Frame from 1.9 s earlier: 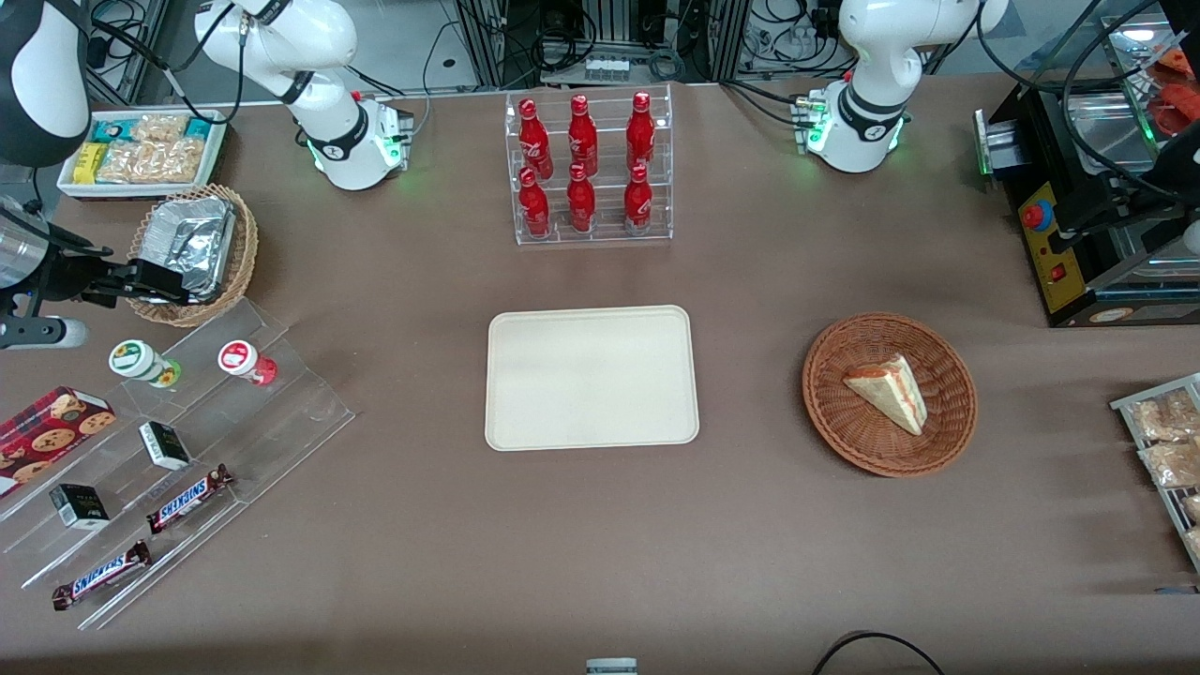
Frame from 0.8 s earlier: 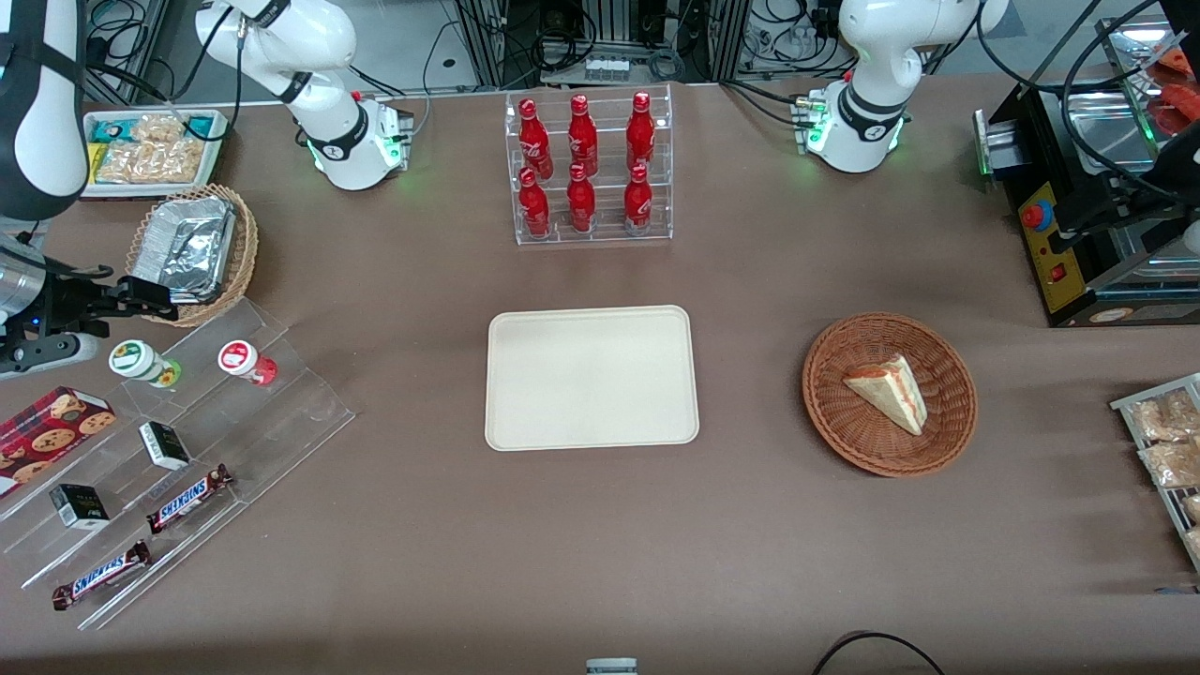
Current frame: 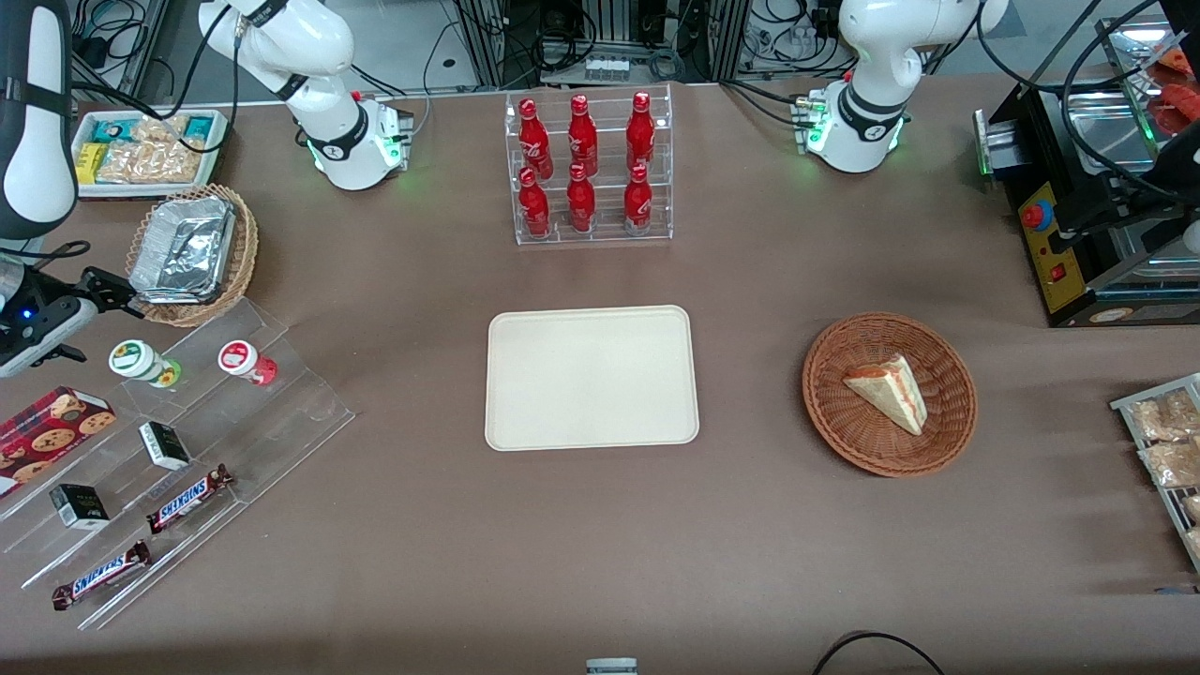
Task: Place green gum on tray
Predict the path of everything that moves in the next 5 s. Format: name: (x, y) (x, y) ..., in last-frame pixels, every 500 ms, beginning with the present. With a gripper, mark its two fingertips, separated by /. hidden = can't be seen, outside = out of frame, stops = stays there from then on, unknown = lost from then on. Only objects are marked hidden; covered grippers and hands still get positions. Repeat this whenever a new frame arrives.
green gum canister with white lid: (142, 364) (142, 364) (142, 364) (142, 364) (141, 363) (147, 360) (172, 353) (247, 349) (347, 344) (445, 346) (534, 352)
gripper: (85, 355)/(139, 316) (87, 361)/(139, 321) (95, 373)/(144, 332) (103, 380)/(150, 340) (121, 375)/(150, 350) (113, 367)/(142, 342) (137, 360)/(168, 334) (216, 355)/(250, 334) (318, 338)/(354, 325) (439, 334)/(474, 331) (521, 344)/(555, 346)

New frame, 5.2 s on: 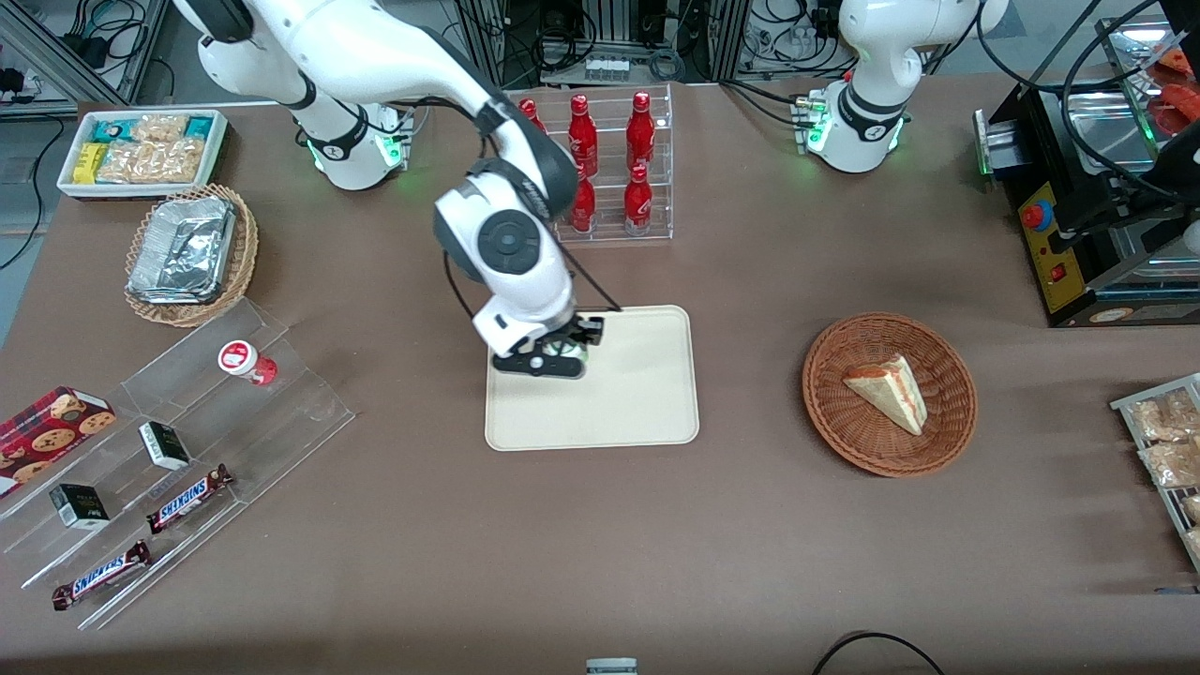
gripper: (551, 342)/(583, 345) (579, 351)/(610, 354) (580, 357)/(610, 360) (576, 361)/(609, 364) (568, 362)/(616, 366) (567, 365)/(617, 368) (531, 348)/(586, 348) (495, 334)/(554, 333) (427, 335)/(491, 331) (303, 339)/(370, 335) (175, 336)/(244, 333)

